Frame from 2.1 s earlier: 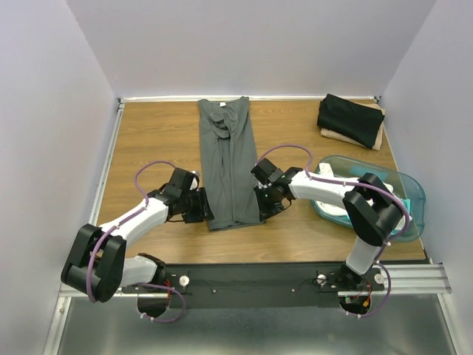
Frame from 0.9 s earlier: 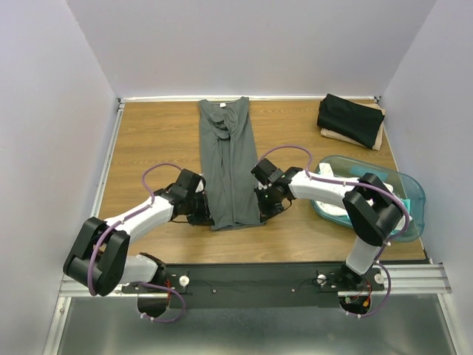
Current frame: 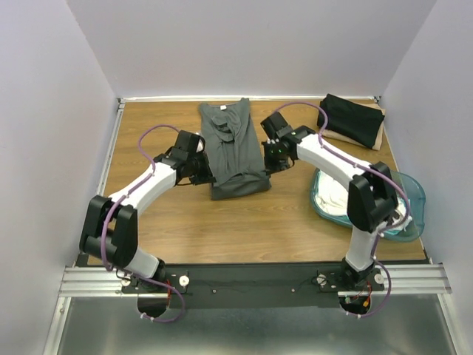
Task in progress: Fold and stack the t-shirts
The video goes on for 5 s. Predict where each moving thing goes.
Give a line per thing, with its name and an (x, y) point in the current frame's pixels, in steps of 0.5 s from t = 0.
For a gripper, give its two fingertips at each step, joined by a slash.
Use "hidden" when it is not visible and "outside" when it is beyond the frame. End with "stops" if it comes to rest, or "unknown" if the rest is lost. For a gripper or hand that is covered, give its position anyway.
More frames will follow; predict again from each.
grey t-shirt: (233, 150) (233, 145) (233, 141) (233, 139) (233, 138) (233, 138) (234, 139) (236, 144) (234, 155) stops
robot's left gripper: (216, 180)/(216, 180) (212, 160)/(212, 160) (212, 150)/(212, 150) (203, 145)/(210, 141) (224, 145)/(233, 143) (235, 169)/(243, 168) (238, 169)/(246, 169) (240, 179)/(248, 180) (229, 188)/(238, 189) (224, 166)/(234, 167) (211, 171)/(222, 171)
robot's right gripper: (268, 172)/(268, 172) (263, 151)/(263, 151) (259, 138)/(259, 138) (251, 131)/(265, 130) (247, 138)/(262, 137) (244, 150)/(258, 149) (239, 146)/(253, 146) (233, 129)/(248, 130) (245, 139)/(261, 139) (263, 183)/(278, 184) (259, 189)/(271, 189)

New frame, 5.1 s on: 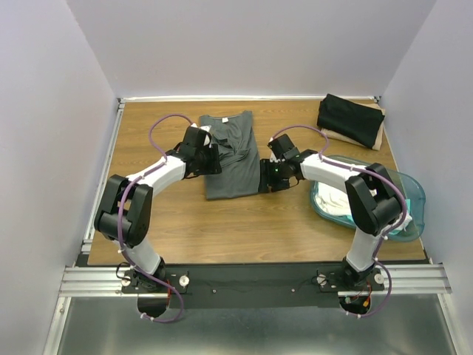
grey t-shirt: (233, 158) (233, 158) (232, 157) (232, 156) (231, 156) (231, 156) (231, 156) (231, 156) (231, 158) (232, 166) (236, 176)
robot's left gripper: (210, 171)/(221, 171) (211, 172)/(222, 171) (211, 165)/(222, 162) (211, 156)/(220, 152) (203, 151)/(212, 146) (201, 183)/(212, 180) (201, 197)/(209, 195) (210, 196)/(210, 196) (206, 188)/(206, 188) (201, 197)/(201, 197) (202, 197)/(202, 197)
robot's right gripper: (259, 190)/(271, 190) (259, 189)/(268, 189) (260, 190)/(266, 190) (260, 189)/(266, 190) (259, 189)/(266, 190) (259, 189)/(264, 190) (258, 189)/(263, 190) (259, 190)/(262, 190) (264, 188)/(264, 188) (269, 188)/(269, 188) (272, 182)/(272, 182)

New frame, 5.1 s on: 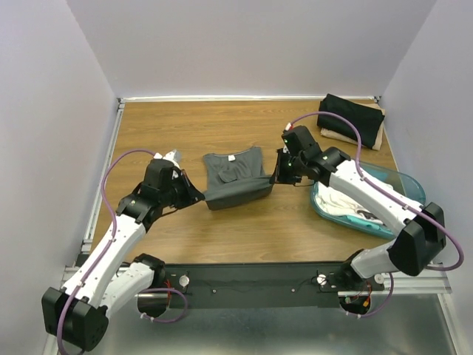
grey t-shirt: (236, 178) (238, 176) (237, 168) (234, 158) (236, 163) (240, 177) (243, 185) (244, 184) (247, 179) (249, 172) (251, 169)
robot's left gripper: (203, 196)/(203, 196) (208, 187)/(208, 187) (206, 171)/(206, 171) (209, 164)/(209, 164) (204, 179)/(204, 179) (200, 192)/(200, 192) (203, 191)/(203, 191) (206, 180)/(206, 180) (210, 160)/(210, 160) (202, 136)/(219, 130) (210, 167)/(226, 162)
robot's right gripper: (272, 180)/(272, 180) (268, 162)/(268, 162) (263, 145)/(263, 145) (265, 139)/(265, 139) (272, 170)/(272, 170) (273, 186)/(273, 186) (277, 186)/(277, 186) (277, 175)/(277, 175) (276, 153)/(276, 153) (263, 133)/(285, 134) (277, 154)/(296, 157)

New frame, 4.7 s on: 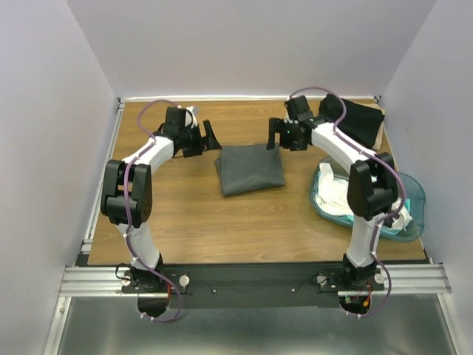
grey t-shirt: (251, 169) (251, 169) (251, 169) (252, 170) (253, 170) (253, 171) (255, 169) (267, 151) (293, 123) (315, 103) (330, 95)
robot's left gripper: (203, 153)/(221, 148) (212, 167)/(229, 162) (218, 168)/(234, 164) (227, 169)/(227, 169) (228, 172)/(228, 172) (229, 172)/(229, 172) (226, 170)/(233, 168) (210, 166)/(220, 163) (208, 169)/(219, 166) stops
robot's right gripper: (268, 148)/(290, 149) (277, 157)/(295, 160) (273, 159)/(289, 162) (272, 163)/(287, 166) (269, 165)/(282, 169) (263, 168)/(271, 170) (267, 172)/(267, 172) (280, 140)/(280, 140) (304, 111)/(304, 111) (325, 85)/(325, 85) (336, 81)/(336, 81)

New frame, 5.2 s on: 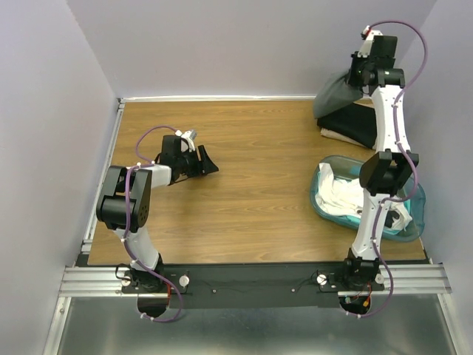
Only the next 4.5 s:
grey t-shirt: (336, 95) (338, 104) (336, 98) (333, 101) (336, 109) (343, 110) (347, 116) stops
robot's left gripper: (207, 171)/(218, 169) (207, 172)/(218, 169) (207, 172)/(218, 169) (207, 172)/(218, 170) (207, 173)/(218, 170) (207, 173)/(218, 170) (203, 175)/(214, 173) (194, 157)/(207, 155) (179, 139)/(195, 137) (169, 141)/(187, 138)
robot's right gripper: (347, 79)/(347, 79) (350, 88)/(350, 88) (349, 83)/(349, 83) (342, 86)/(342, 86) (348, 101)/(348, 101) (363, 103)/(363, 103) (357, 105)/(381, 108) (344, 113)/(369, 115) (287, 148)/(307, 147) (285, 158)/(305, 157)

